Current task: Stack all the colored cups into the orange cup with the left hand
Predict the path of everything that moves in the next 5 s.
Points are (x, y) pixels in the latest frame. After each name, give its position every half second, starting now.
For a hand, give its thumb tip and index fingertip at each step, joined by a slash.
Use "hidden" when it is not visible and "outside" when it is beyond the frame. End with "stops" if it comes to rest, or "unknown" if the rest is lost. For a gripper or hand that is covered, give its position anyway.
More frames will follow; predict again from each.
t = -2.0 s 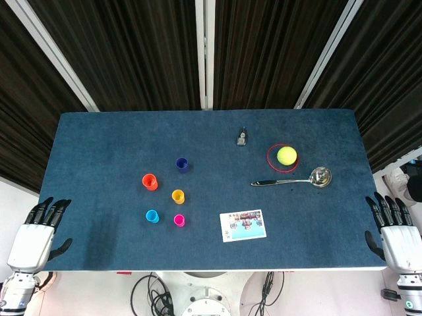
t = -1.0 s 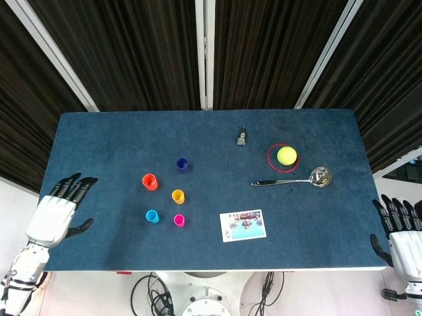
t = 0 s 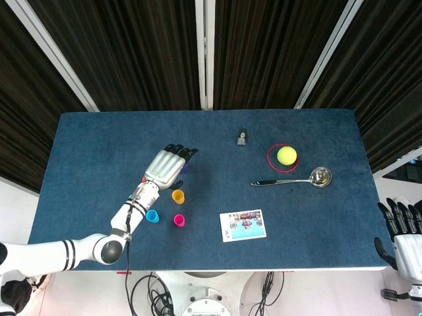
dark blue cup: (182, 165) (182, 165) (182, 165) (182, 165) (183, 165) (185, 164) (180, 163) (150, 174) (149, 176) (148, 178) hidden
left robot hand: (182, 182)/(197, 150) (179, 177)/(190, 145) (181, 175)/(189, 149) (180, 174)/(189, 152) (181, 173)/(188, 154) (183, 171)/(188, 152) (178, 171)/(183, 151) (149, 182)/(153, 161) (147, 184)/(151, 164) (146, 186)/(150, 166) (159, 192)/(169, 169)
right robot hand: (377, 238)/(379, 204) (378, 240)/(381, 205) (384, 240)/(389, 204) (386, 238)/(391, 203) (385, 238)/(390, 203) (384, 238)/(389, 203) (386, 238)/(392, 203) (381, 239)/(385, 205) (384, 239)/(388, 204) stops

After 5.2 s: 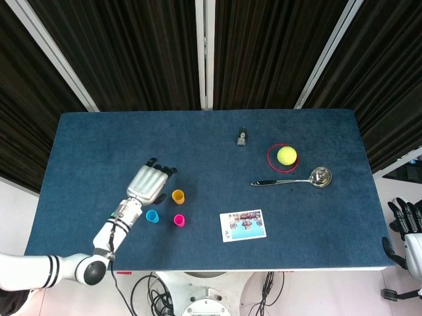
yellow cup: (178, 196) (178, 196) (178, 196) (179, 196) (173, 188) (155, 174) (149, 178) stops
left robot hand: (165, 195)/(176, 171) (173, 206)/(187, 181) (175, 206)/(187, 186) (176, 205)/(188, 186) (171, 196)/(181, 178) (156, 182)/(162, 162) (149, 185)/(155, 165) (147, 185)/(153, 164) (145, 194)/(153, 171) (141, 215)/(149, 191) (143, 226)/(152, 202)

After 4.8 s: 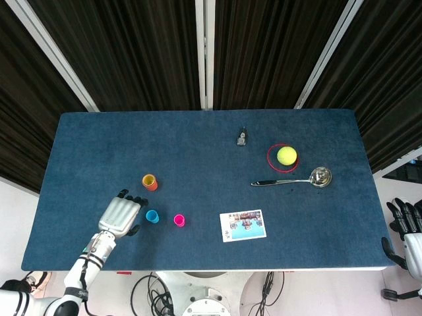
light blue cup: (152, 216) (152, 216) (152, 216) (152, 213) (148, 190) (146, 179) stops
left robot hand: (139, 226)/(147, 201) (148, 226)/(158, 204) (149, 224)/(157, 205) (150, 220)/(156, 200) (148, 198)/(152, 178) (145, 186)/(148, 166) (146, 186)/(149, 165) (152, 193)/(160, 166) (169, 228)/(184, 201) (173, 233)/(189, 208) (177, 230)/(189, 210)
right robot hand: (384, 238)/(388, 203) (386, 238)/(390, 203) (387, 239)/(392, 204) (387, 238)/(392, 204) (385, 238)/(389, 203) (387, 238)/(391, 203) (388, 238)/(393, 203) (389, 238)/(395, 203) (390, 238)/(397, 203) stops

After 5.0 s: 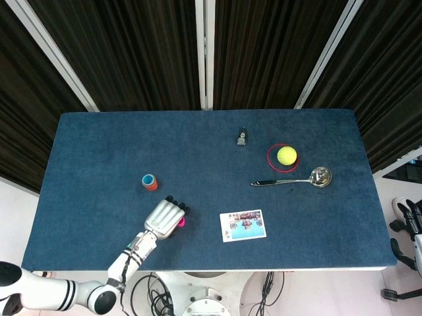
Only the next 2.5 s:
pink cup: (179, 221) (180, 221) (175, 207) (161, 186) (148, 179) (144, 177)
left robot hand: (177, 230)/(189, 210) (177, 228)/(189, 210) (173, 214)/(183, 196) (161, 192)/(167, 175) (149, 186)/(154, 168) (145, 185)/(149, 166)

